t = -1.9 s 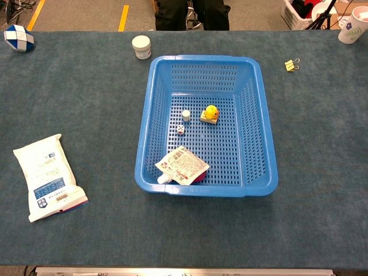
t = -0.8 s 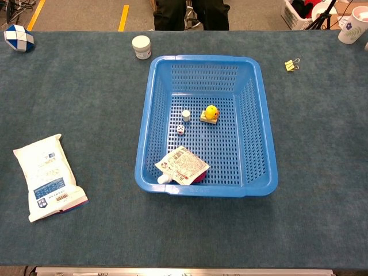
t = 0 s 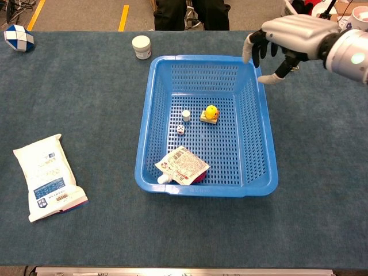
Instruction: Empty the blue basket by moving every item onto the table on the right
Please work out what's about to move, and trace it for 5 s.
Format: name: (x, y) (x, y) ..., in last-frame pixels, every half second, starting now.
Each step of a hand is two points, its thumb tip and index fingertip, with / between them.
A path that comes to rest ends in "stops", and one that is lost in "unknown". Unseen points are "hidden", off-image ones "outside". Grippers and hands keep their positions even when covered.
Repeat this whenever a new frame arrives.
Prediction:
yellow rubber duck: (212, 112) (212, 112) (212, 112) (209, 111) (209, 111) (209, 93) (283, 57) (344, 77) (336, 107) (334, 127) (330, 133)
five-fingered robot hand: (259, 79)/(246, 62) (224, 107)/(211, 92) (217, 115)/(205, 101) (212, 116)/(202, 105) (210, 117)/(202, 107) (210, 100)/(203, 89) (284, 66)/(278, 52) (344, 85)/(338, 71) (331, 106)/(321, 92) (296, 84)/(282, 68) (245, 86)/(231, 72)

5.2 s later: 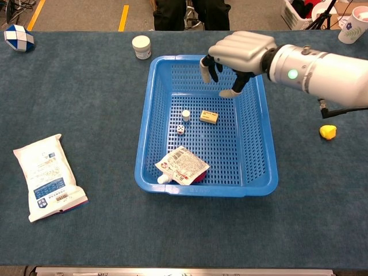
small white cylinder: (186, 116) (186, 116) (186, 116) (185, 115) (185, 115) (186, 107) (243, 66) (292, 72) (301, 99) (291, 120) (292, 126)
five-fingered robot hand: (220, 94)/(207, 82) (201, 114)/(189, 104) (193, 117)/(181, 108) (188, 117)/(179, 110) (187, 116)/(180, 111) (188, 109)/(181, 104) (245, 68)/(238, 62) (295, 75)/(287, 69) (305, 99)/(294, 90) (287, 96)/(270, 83) (247, 86)/(231, 77)

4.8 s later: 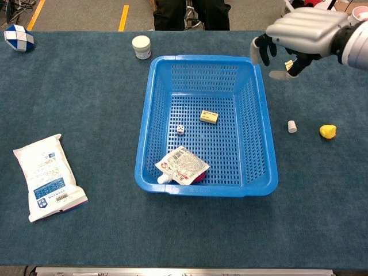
white die: (181, 129) (181, 129) (181, 129) (181, 129) (181, 129) (181, 129) (186, 123) (215, 88) (279, 64) (299, 82) (281, 97)
five-fingered robot hand: (270, 74)/(255, 64) (211, 104)/(195, 97) (190, 126)/(176, 120) (187, 131)/(173, 123) (185, 133)/(173, 126) (184, 133)/(175, 128) (189, 126)/(182, 121) (217, 91)/(210, 85) (281, 69)/(274, 61) (301, 87)/(294, 78) (288, 96)/(273, 86)

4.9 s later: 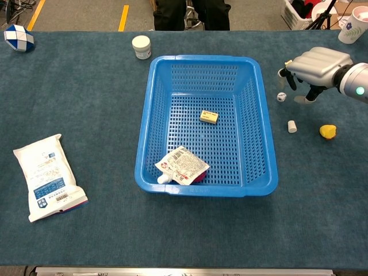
pale yellow eraser: (209, 117) (207, 117) (207, 117) (207, 117) (202, 122) (199, 125) (199, 125) (199, 125) (198, 125) (196, 124) (199, 108)
five-fingered robot hand: (295, 99)/(281, 90) (260, 85)/(241, 70) (216, 98)/(198, 87) (216, 114)/(201, 106) (204, 125)/(189, 116) (200, 125)/(182, 116) (204, 126)/(189, 117) (204, 129)/(191, 119) (202, 131)/(190, 122) (200, 130)/(188, 123) (202, 113)/(191, 105)

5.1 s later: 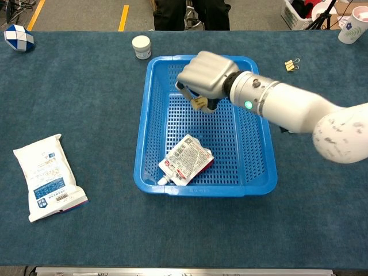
pale yellow eraser: (200, 102) (283, 55) (313, 87) (285, 132) (284, 140) (284, 140) hidden hidden (284, 140) stops
white and pink spouted pouch: (186, 160) (186, 160) (186, 160) (186, 160) (186, 160) (186, 160) (186, 160) (186, 161) (186, 161) (184, 160) (191, 145)
five-fingered robot hand: (202, 108)/(191, 99) (282, 63)/(271, 51) (313, 93)/(303, 84) (296, 105)/(266, 79) (270, 88)/(239, 70) (233, 135)/(190, 110) (213, 158)/(164, 130) (213, 165)/(162, 137) (212, 167)/(161, 141) (207, 165)/(161, 141) (211, 147)/(180, 126)

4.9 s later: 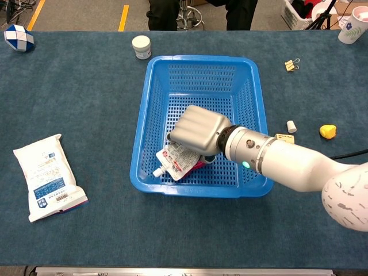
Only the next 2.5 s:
white and pink spouted pouch: (181, 158) (231, 93) (299, 52) (333, 61) (323, 82) (336, 91)
five-fingered robot hand: (201, 159)/(169, 140) (252, 100)/(222, 72) (320, 63)/(293, 30) (350, 69)/(326, 37) (340, 72)/(316, 34) outside

